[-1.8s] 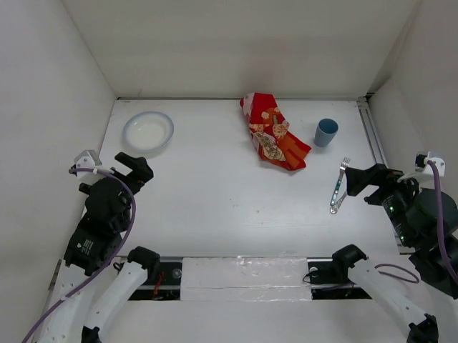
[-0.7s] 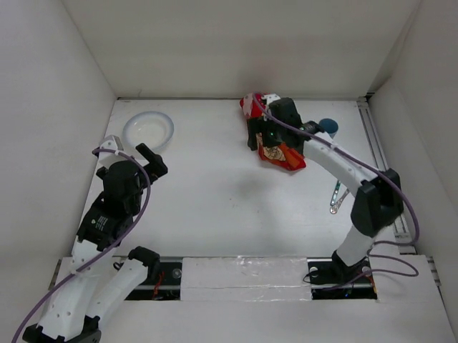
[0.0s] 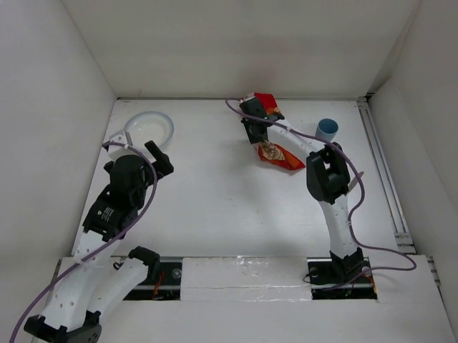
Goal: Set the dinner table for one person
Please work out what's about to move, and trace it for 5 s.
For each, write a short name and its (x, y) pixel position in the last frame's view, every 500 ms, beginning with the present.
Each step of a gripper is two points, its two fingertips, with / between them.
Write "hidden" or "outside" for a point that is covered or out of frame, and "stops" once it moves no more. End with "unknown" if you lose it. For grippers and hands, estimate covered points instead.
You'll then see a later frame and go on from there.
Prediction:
red patterned cloth placemat: (273, 133) (263, 138) (257, 141) (257, 141) (257, 141) (257, 141) (257, 141) (258, 143) (245, 145) (239, 155) (237, 121)
robot's left gripper: (140, 168)/(166, 156) (143, 167)/(170, 156) (154, 166)/(179, 154) (205, 158)/(223, 148) (223, 146)/(235, 140) (230, 143)/(230, 143) (230, 144)/(231, 144) (230, 144)/(230, 144) (147, 94)/(147, 93) (155, 109)/(156, 108) (158, 68)/(159, 67)
robot's right gripper: (256, 139)/(259, 137) (228, 149)/(230, 147) (233, 164)/(252, 152) (277, 156)/(297, 163) (285, 160)/(304, 168) (281, 165)/(299, 174) (282, 153)/(294, 164) (285, 159)/(285, 159) (335, 119)/(335, 119) (342, 120)/(342, 120) (314, 73)/(314, 73)

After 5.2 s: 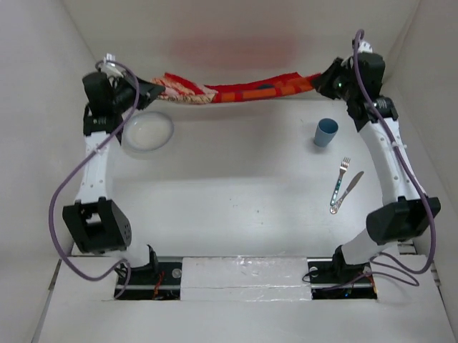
red patterned cloth placemat: (236, 90) (236, 166) (236, 166) (236, 166) (246, 173) stops
robot's left gripper: (163, 88)/(163, 87) (156, 180)/(170, 163) (170, 161)/(183, 144) (193, 170)/(210, 156) (206, 168)/(225, 156) (206, 176)/(222, 161) (205, 173)/(220, 157) (202, 173)/(219, 158) (190, 159)/(209, 144) (135, 146)/(147, 124) (135, 161)/(142, 138)
robot's right gripper: (314, 81)/(314, 81) (306, 163)/(325, 165) (276, 146)/(297, 151) (267, 150)/(287, 154) (276, 164)/(297, 169) (274, 155)/(295, 158) (277, 157)/(298, 160) (278, 157)/(299, 160) (279, 132)/(301, 137) (281, 145)/(304, 146) (277, 167)/(296, 165)

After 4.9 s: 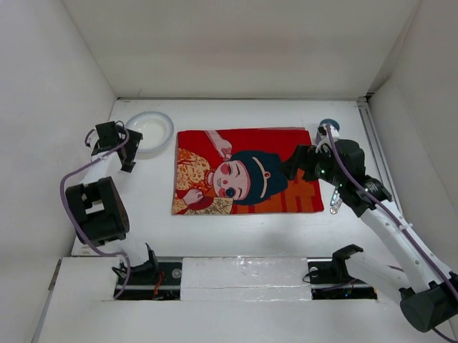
white plate: (148, 131) (148, 131) (152, 130) (167, 116) (235, 137) (245, 148) (249, 160) (249, 165) stops
robot's left gripper: (134, 161)/(141, 138) (144, 151)/(145, 145) (147, 146)/(148, 143) (138, 126)/(138, 124) (215, 141)/(216, 139) (228, 148)/(229, 147) (231, 161)/(232, 160) (231, 164)/(232, 163) (222, 166)/(231, 154) (179, 154)/(195, 138) (164, 166)/(188, 157)
robot's right gripper: (277, 166)/(296, 164) (278, 170)/(296, 168) (280, 173)/(297, 169) (283, 174)/(301, 171) (289, 174)/(308, 172) (294, 175)/(313, 172) (294, 175)/(314, 173) (293, 177)/(313, 175) (291, 175)/(311, 175) (322, 131)/(343, 145) (338, 124)/(355, 138)

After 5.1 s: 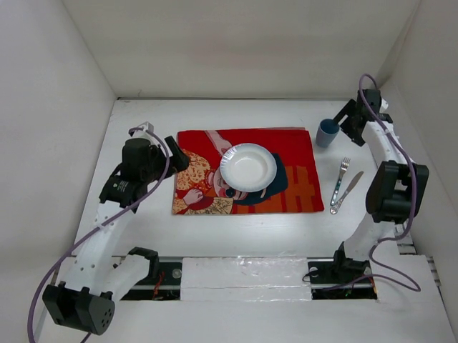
blue cup: (327, 133) (327, 133) (302, 107) (295, 124) (291, 129) (293, 132) stops
robot's left gripper: (165, 167)/(188, 158) (169, 169)/(192, 161) (170, 169)/(193, 162) (170, 169)/(194, 162) (170, 169)/(194, 162) (170, 169)/(194, 162) (157, 168)/(182, 159) (147, 167)/(172, 156) stops
robot's right gripper: (336, 125)/(353, 139) (336, 138)/(336, 138) (313, 108)/(314, 109) (306, 125)/(307, 125) (301, 129)/(303, 130) (295, 121)/(311, 125) (328, 110)/(353, 122) (353, 165)/(371, 185) (348, 183)/(362, 204) (343, 187)/(357, 205) (338, 189)/(351, 203)

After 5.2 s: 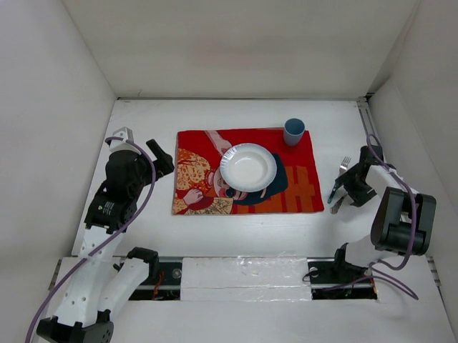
silver table knife: (347, 192) (347, 192) (347, 192) (347, 192) (350, 189) (340, 181) (313, 177) (300, 179) stops
robot's right gripper: (339, 189)/(352, 203) (342, 190)/(354, 204) (342, 194)/(349, 201) (345, 197)/(345, 197) (349, 193)/(349, 193) (341, 175)/(341, 175) (310, 180)/(310, 180) (299, 184)/(299, 184) (295, 183)/(303, 183) (307, 172)/(317, 175) (333, 179)/(342, 185)

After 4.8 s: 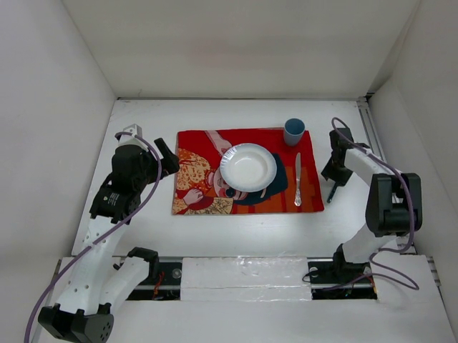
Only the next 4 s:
fork with teal handle: (339, 179) (338, 179) (330, 171) (290, 153) (228, 169) (198, 177) stops
robot's left gripper: (151, 167)/(177, 157) (151, 167)/(177, 157) (152, 167)/(177, 158) (152, 167)/(177, 158) (151, 167)/(176, 157) (151, 167)/(176, 157) (151, 167)/(177, 157) (148, 167)/(174, 156) (109, 171)/(133, 151)
robot's right gripper: (329, 179)/(338, 184) (332, 180)/(340, 185) (335, 180)/(336, 181) (276, 150)/(277, 150) (202, 173)/(203, 173) (198, 180)/(199, 180) (196, 180)/(200, 180) (208, 150)/(234, 151) (351, 154)/(375, 163)

